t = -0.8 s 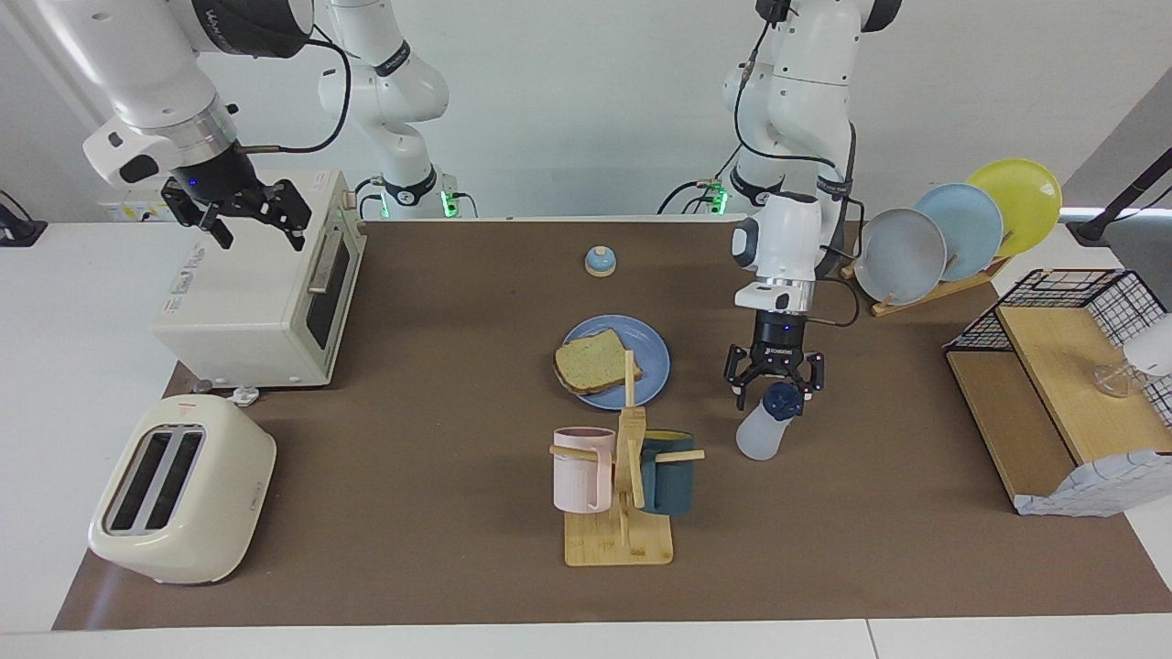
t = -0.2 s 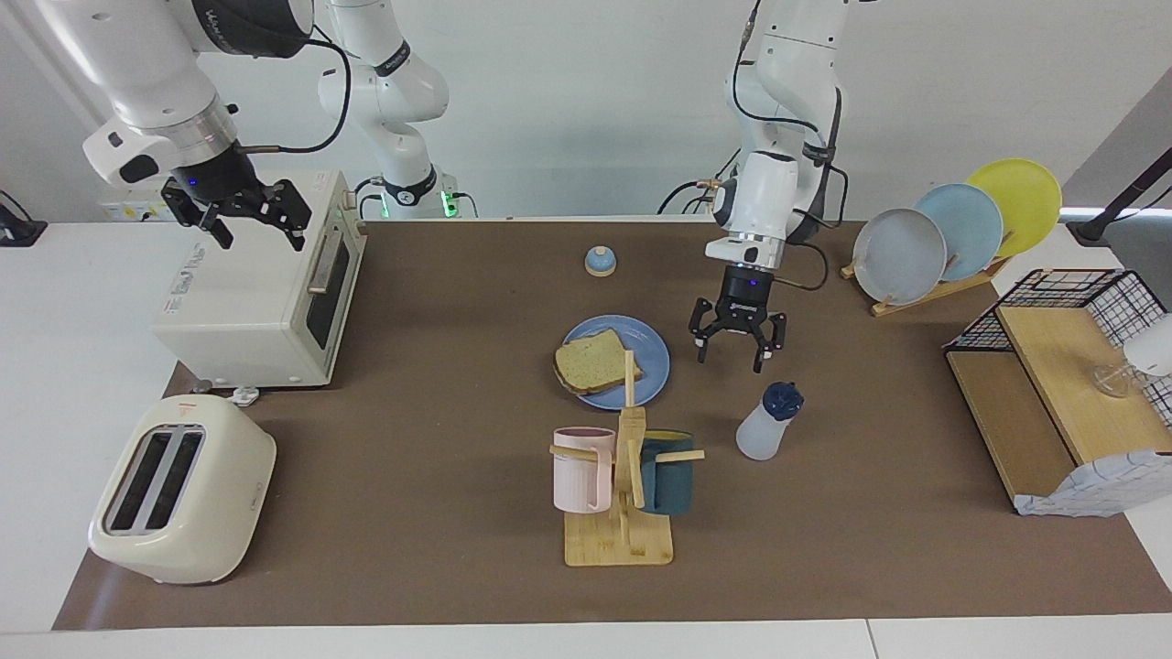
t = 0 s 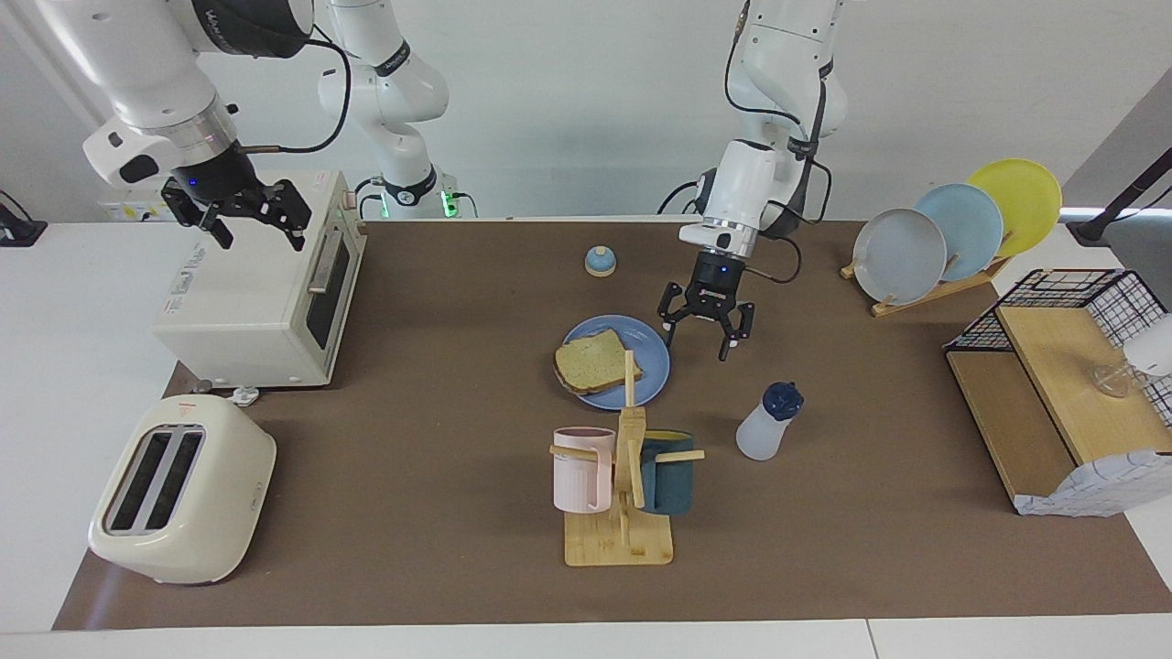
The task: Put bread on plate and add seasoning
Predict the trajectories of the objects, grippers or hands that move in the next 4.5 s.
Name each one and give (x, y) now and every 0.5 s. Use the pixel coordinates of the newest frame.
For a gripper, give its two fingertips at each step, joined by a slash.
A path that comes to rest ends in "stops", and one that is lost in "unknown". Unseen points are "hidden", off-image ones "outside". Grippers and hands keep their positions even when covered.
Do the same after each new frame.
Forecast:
robot's left gripper: (673, 350)/(723, 362) (651, 341)/(700, 355) (642, 333)/(692, 348) (682, 335)/(737, 348) (747, 323)/(805, 332) (826, 294)/(889, 298) (849, 254)/(913, 255) (846, 240)/(908, 241) (843, 230)/(906, 231) (849, 221)/(914, 222)

